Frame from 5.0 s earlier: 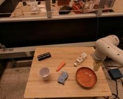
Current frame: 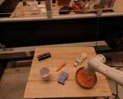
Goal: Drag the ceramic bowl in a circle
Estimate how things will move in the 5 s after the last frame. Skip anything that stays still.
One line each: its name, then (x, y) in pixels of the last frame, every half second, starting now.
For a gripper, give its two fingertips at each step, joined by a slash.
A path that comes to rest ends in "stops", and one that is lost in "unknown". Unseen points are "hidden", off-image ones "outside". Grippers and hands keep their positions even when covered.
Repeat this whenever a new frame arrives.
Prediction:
orange ceramic bowl: (86, 77) (86, 77) (86, 77) (86, 77) (86, 77) (86, 77) (86, 77) (86, 77) (86, 77) (86, 75) (84, 72)
robot's right gripper: (88, 80)/(82, 72) (87, 79)/(81, 72) (85, 76)/(82, 73) (80, 74)/(79, 73) (87, 79)/(79, 72) (99, 86)/(87, 74) (101, 90)/(89, 78) (98, 89)/(90, 81) (94, 87)/(91, 83) (93, 84)/(91, 82) (90, 80)/(89, 80)

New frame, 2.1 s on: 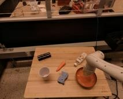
orange ceramic bowl: (86, 77) (86, 77) (86, 77) (86, 77) (86, 76) (85, 75) (84, 72) (82, 70) (81, 70) (81, 77) (90, 81)
robot's right gripper: (90, 81)/(81, 72) (100, 87)/(88, 75) (101, 91)/(89, 79) (97, 88)/(91, 81) (95, 87)/(90, 82) (92, 82)/(91, 81) (90, 80)/(89, 79) (89, 78)/(88, 78) (87, 77)/(87, 76) (89, 85)/(88, 84) (98, 90)/(97, 89)

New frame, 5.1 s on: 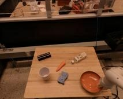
orange ceramic bowl: (91, 82) (101, 78) (97, 74) (81, 74) (73, 77) (79, 80) (86, 80) (91, 76) (88, 77) (85, 78) (81, 80)
blue sponge: (63, 78) (63, 78) (63, 78) (63, 78) (59, 80) stops
robot's right gripper: (101, 90)/(101, 89) (111, 86)/(110, 85) (105, 82)/(104, 81) (89, 80)/(88, 80) (80, 83)/(80, 83) (86, 86)/(85, 86) (99, 88)/(98, 88) (102, 84)/(101, 83) (91, 76)/(90, 76) (81, 80)/(80, 80) (86, 85)/(86, 85)

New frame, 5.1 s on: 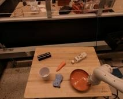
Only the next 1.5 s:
orange ceramic bowl: (80, 80) (86, 78) (92, 76) (96, 75)
robot's right gripper: (90, 86)/(89, 86) (91, 87)/(90, 87) (96, 85)/(96, 85) (105, 81)/(105, 80)

